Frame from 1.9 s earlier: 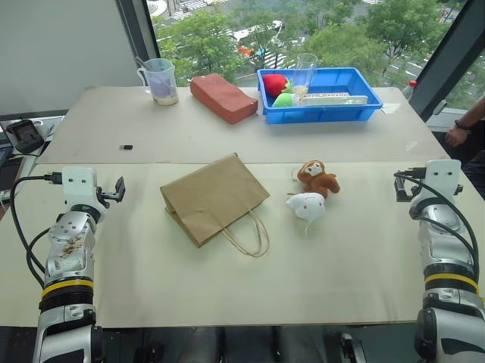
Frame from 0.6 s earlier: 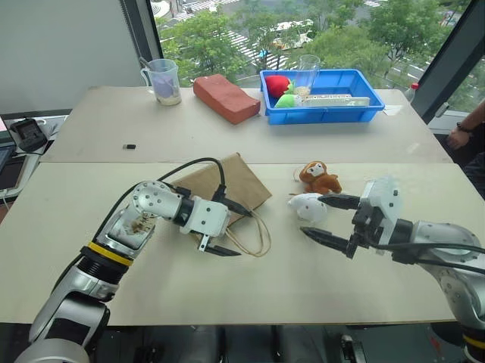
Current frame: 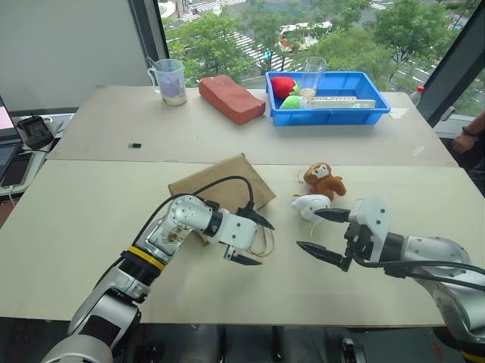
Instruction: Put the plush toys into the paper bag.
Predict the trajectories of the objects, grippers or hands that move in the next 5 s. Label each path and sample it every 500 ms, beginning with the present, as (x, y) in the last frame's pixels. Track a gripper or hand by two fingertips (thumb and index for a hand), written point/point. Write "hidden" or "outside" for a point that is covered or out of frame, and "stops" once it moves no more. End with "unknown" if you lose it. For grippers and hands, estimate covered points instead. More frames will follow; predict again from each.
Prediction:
brown paper bag: (222, 199) (221, 196) (219, 194) (208, 203) (197, 203) (192, 200) stops
left gripper: (274, 229)/(262, 263) (273, 231)/(267, 248) (270, 225)/(269, 228) (250, 245)/(250, 248) (237, 247)/(232, 259) (219, 215)/(211, 244) (208, 207)/(197, 242) (211, 204)/(204, 238) (215, 203)/(210, 238) (224, 212)/(218, 248) (240, 221)/(233, 256)
right gripper: (314, 212)/(296, 242) (317, 205)/(298, 235) (317, 197)/(298, 227) (315, 201)/(297, 231) (313, 204)/(296, 233) (309, 202)/(292, 232) stops

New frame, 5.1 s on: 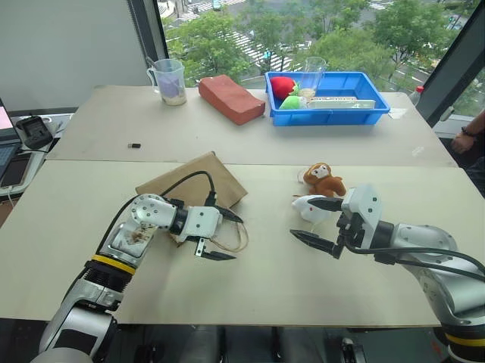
brown paper bag: (192, 199) (189, 200) (190, 200) (193, 203) (193, 204) (193, 204) (194, 203) (191, 199) (189, 195) (192, 191) (197, 183)
left gripper: (244, 222)/(236, 258) (248, 226)/(250, 254) (236, 243)/(235, 269) (235, 260)/(234, 272) (236, 253)/(234, 258) (241, 238)/(238, 254) (239, 250)/(233, 279) (240, 230)/(237, 249) (242, 210)/(240, 219) (243, 187)/(242, 190) (239, 135)/(238, 138)
right gripper: (307, 200)/(289, 231) (308, 200)/(290, 229) (310, 202)/(292, 231) (310, 201)/(291, 229) (310, 200)/(291, 228) (309, 201)/(291, 229) (305, 202)/(287, 229) (282, 201)/(270, 219) (260, 200)/(253, 209) (235, 198)/(232, 201) (225, 203)/(223, 206)
human hand: (452, 146)/(457, 152) (449, 143)/(453, 149) (450, 144)/(455, 150) (450, 144)/(455, 150) (451, 144)/(455, 150) (451, 144)/(456, 150) (451, 144)/(456, 150) (449, 143)/(454, 149) (447, 142)/(451, 148) (446, 141)/(450, 147) (442, 139)/(447, 145)

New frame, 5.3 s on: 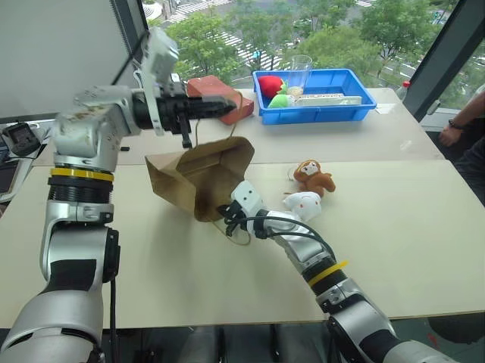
white plush toy: (304, 206) (305, 206) (305, 206) (305, 205) (306, 202) (305, 194) (250, 187) (205, 183) (205, 189) stops
left gripper: (236, 104)/(236, 107) (223, 93)/(222, 96) (226, 109)/(225, 113) (234, 124)/(234, 127) (236, 129)/(235, 132) (236, 132)/(236, 135) (244, 133)/(243, 136) (251, 134)/(250, 137) stops
right gripper: (220, 206)/(217, 209) (232, 204)/(229, 207) (245, 191)/(239, 196) (273, 170)/(260, 183) (298, 186)/(285, 197) (316, 193)/(303, 203) (260, 186)/(248, 197) (214, 181)/(202, 194) (218, 169)/(200, 193) (259, 170)/(245, 187) (300, 171)/(290, 182)

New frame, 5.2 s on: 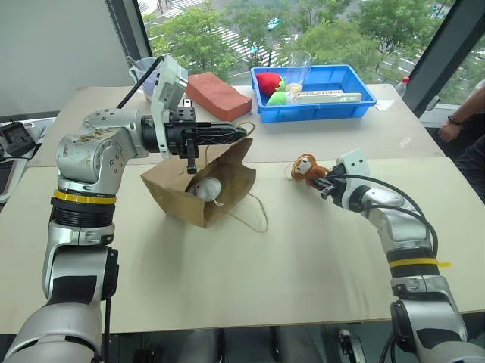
brown paper bag: (199, 183) (199, 182) (197, 183) (193, 186) (196, 188) (196, 188) (197, 187) (234, 179) (266, 184) (258, 190) (252, 190)
white plush toy: (205, 190) (207, 190) (207, 190) (205, 191) (205, 195) (206, 195) (208, 194) (230, 181) hidden hidden hidden
brown monkey plush toy: (311, 170) (273, 166) (233, 169) (229, 173) (230, 183) (231, 183) (233, 183) (250, 162) hidden hidden hidden
left gripper: (247, 132)/(246, 135) (249, 131)/(248, 134) (251, 132)/(250, 135) (252, 133)/(251, 136) (252, 133)/(252, 136) (252, 136)/(251, 139) (251, 138)/(250, 141) (264, 106)/(263, 109) (284, 103)/(284, 106) (275, 119)/(276, 126) (237, 126)/(245, 150)
right gripper: (316, 171)/(308, 179) (284, 171)/(279, 176) (246, 170)/(238, 180) (244, 165)/(231, 184) (251, 169)/(233, 190) (253, 195)/(242, 210) (258, 214)/(255, 217) (283, 162)/(280, 165) (279, 149)/(276, 153) (257, 153)/(252, 159) (256, 150)/(244, 167)
human hand: (440, 135)/(444, 141) (441, 135)/(446, 141) (440, 135)/(444, 141) (439, 134)/(443, 140) (440, 135)/(445, 141) (441, 135)/(445, 142) (443, 136)/(447, 142) (449, 140)/(454, 146) (447, 139)/(451, 145) (447, 138)/(451, 144) (440, 135)/(445, 141)

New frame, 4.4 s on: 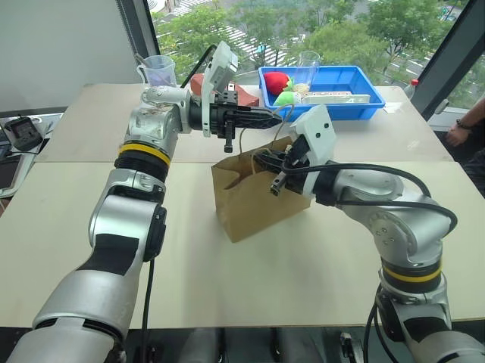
brown paper bag: (259, 190) (253, 190) (254, 192) (258, 189) (260, 188) (262, 188) (265, 186) (268, 184) (289, 196) (298, 208) (289, 207)
white plush toy: hidden hidden (245, 203) (250, 200) (253, 198) (254, 195) (257, 192) (260, 190) hidden hidden hidden
brown monkey plush toy: hidden hidden (277, 184) (282, 186) (285, 186) (286, 185) (288, 185) (290, 185) hidden hidden hidden
left gripper: (283, 118)/(282, 121) (245, 124)/(251, 145) (200, 142)/(213, 173) (206, 181)/(218, 214) (206, 181)/(228, 210) (210, 176)/(234, 203) (215, 171)/(237, 198) (226, 180)/(236, 193) (237, 188)/(240, 190) (243, 193)/(245, 196) (235, 196)/(237, 198)
right gripper: (257, 154)/(254, 157) (256, 151)/(246, 165) (261, 152)/(246, 180) (275, 154)/(262, 190) (279, 151)/(267, 189) (279, 150)/(266, 188) (280, 151)/(267, 189) (282, 152)/(271, 190) (305, 161)/(302, 202) (307, 167)/(306, 209) (304, 166)/(301, 207)
human hand: (448, 139)/(452, 145) (441, 135)/(446, 141) (442, 136)/(447, 142) (449, 138)/(453, 144) (453, 138)/(458, 144) (456, 137)/(460, 143) (456, 137)/(461, 143) (459, 137)/(464, 143) outside outside outside

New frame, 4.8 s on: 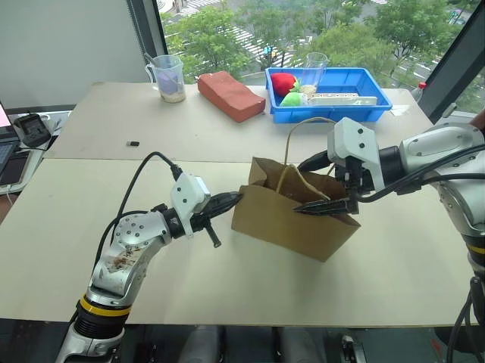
brown paper bag: (294, 208) (280, 206) (277, 210) (279, 219) (280, 219) (280, 219) (280, 220) (280, 222) (280, 212) (282, 210) (284, 209)
left gripper: (241, 194)/(243, 196) (226, 200)/(229, 202) (214, 201)/(221, 216) (204, 200)/(218, 235) (215, 198)/(228, 234) (217, 198)/(229, 235) (227, 196)/(240, 232) (239, 204)/(248, 230) (242, 205)/(245, 211) (243, 197)/(247, 213) (192, 155)/(204, 185)
right gripper: (297, 169)/(293, 209) (315, 162)/(313, 202) (328, 147)/(326, 189) (337, 127)/(333, 171) (320, 131)/(322, 178) (315, 135)/(318, 182) (311, 134)/(315, 182) (306, 136)/(310, 185) (325, 132)/(325, 181) (335, 131)/(332, 179) (375, 155)/(364, 192)

